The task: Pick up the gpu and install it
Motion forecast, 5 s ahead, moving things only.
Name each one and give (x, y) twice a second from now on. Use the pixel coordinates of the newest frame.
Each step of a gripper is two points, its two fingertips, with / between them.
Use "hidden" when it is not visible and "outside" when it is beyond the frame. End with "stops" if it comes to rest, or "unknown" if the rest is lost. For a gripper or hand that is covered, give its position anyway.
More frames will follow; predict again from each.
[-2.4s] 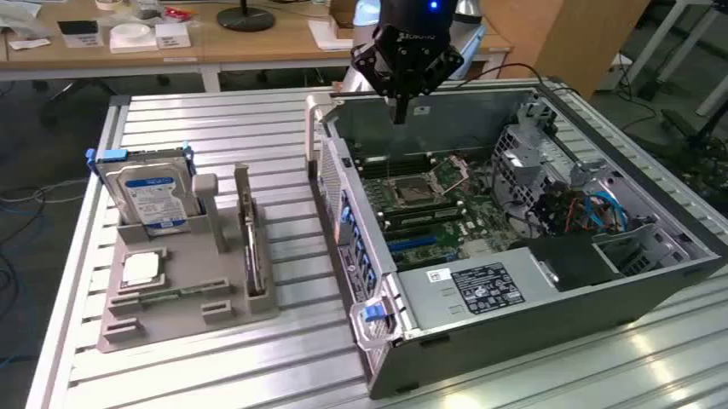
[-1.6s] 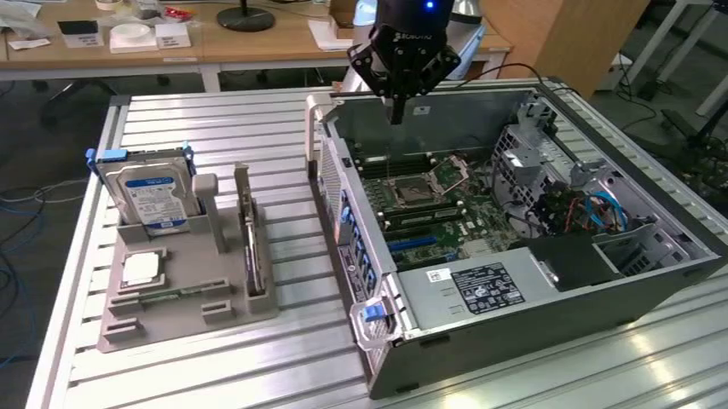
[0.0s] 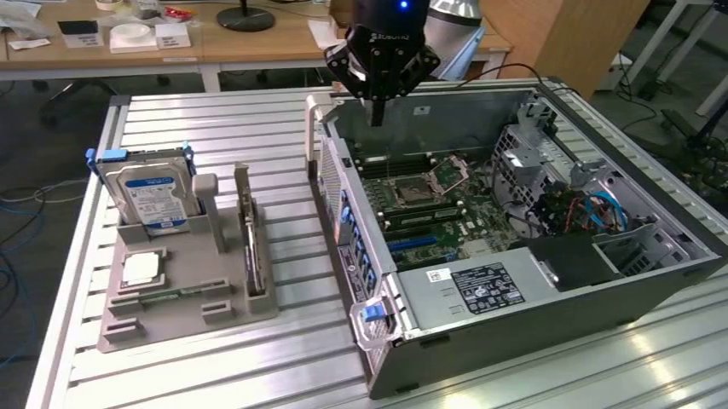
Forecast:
gripper: (374, 122)/(374, 122) (370, 123)/(369, 123) (363, 123)/(362, 123) (355, 124)/(354, 124) (347, 125)/(347, 125) (341, 125)/(340, 125) (334, 126)/(334, 126) (327, 127)/(327, 127) (319, 128)/(318, 129) (309, 130)/(309, 130) (301, 131)/(300, 131)

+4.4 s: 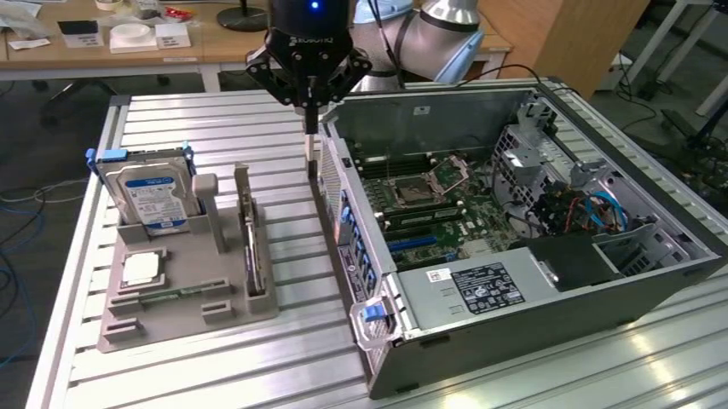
gripper: (311, 130)/(311, 130) (302, 131)/(302, 131) (293, 132)/(293, 132) (284, 134)/(284, 134) (275, 135)/(274, 135) (264, 138)/(263, 138) (252, 140)/(252, 140) (247, 141)/(247, 141) (243, 141)/(242, 141) (240, 144)/(239, 144) (237, 148)/(236, 148)

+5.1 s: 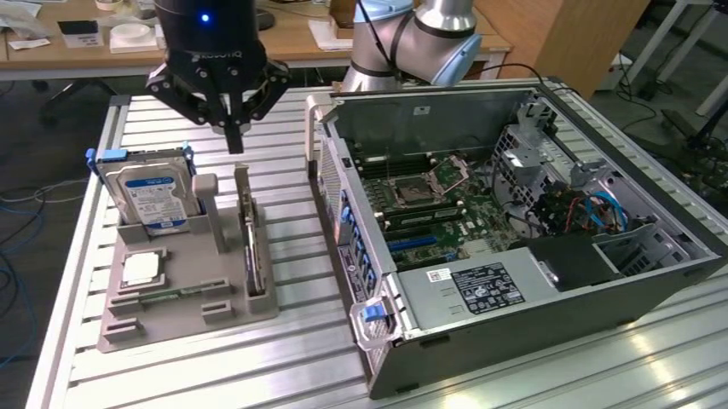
gripper: (236, 149)/(236, 149) (234, 150)/(233, 150) (232, 154)/(231, 154) (230, 156)/(229, 156) (230, 156)/(229, 156) (230, 156)/(229, 156) (233, 156)/(226, 157) (244, 154)/(214, 158) (252, 151)/(205, 158) (256, 156)/(203, 163) (256, 162)/(205, 169)

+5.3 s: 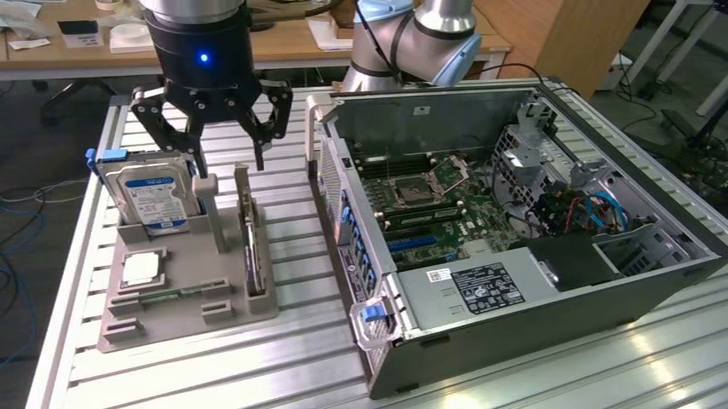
gripper: (257, 166)/(206, 172) (257, 171)/(207, 178) (257, 174)/(207, 182) (258, 179)/(208, 187) (258, 185)/(210, 193) (259, 190)/(211, 199) (260, 195)/(213, 203) (260, 199)/(214, 208) (261, 203)/(215, 211) (262, 206)/(216, 214) (262, 209)/(217, 217)

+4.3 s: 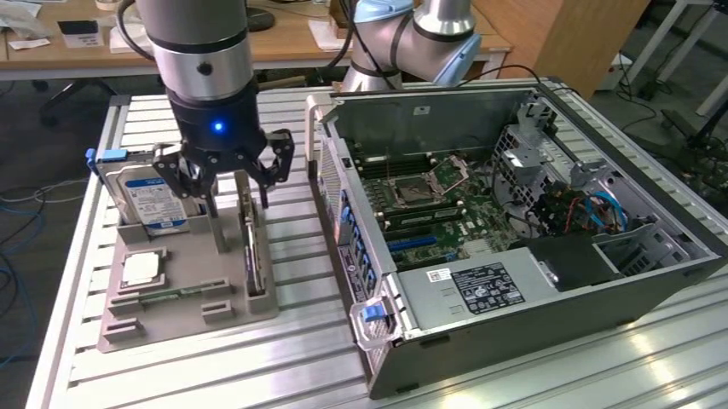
gripper: (262, 204)/(215, 212) (262, 208)/(216, 216) (262, 211)/(217, 218) (263, 213)/(218, 221) (263, 214)/(218, 221) (263, 216)/(219, 223) (264, 220)/(219, 227) (264, 223)/(221, 231) (264, 226)/(221, 234) (265, 230)/(222, 237) (265, 233)/(223, 241)

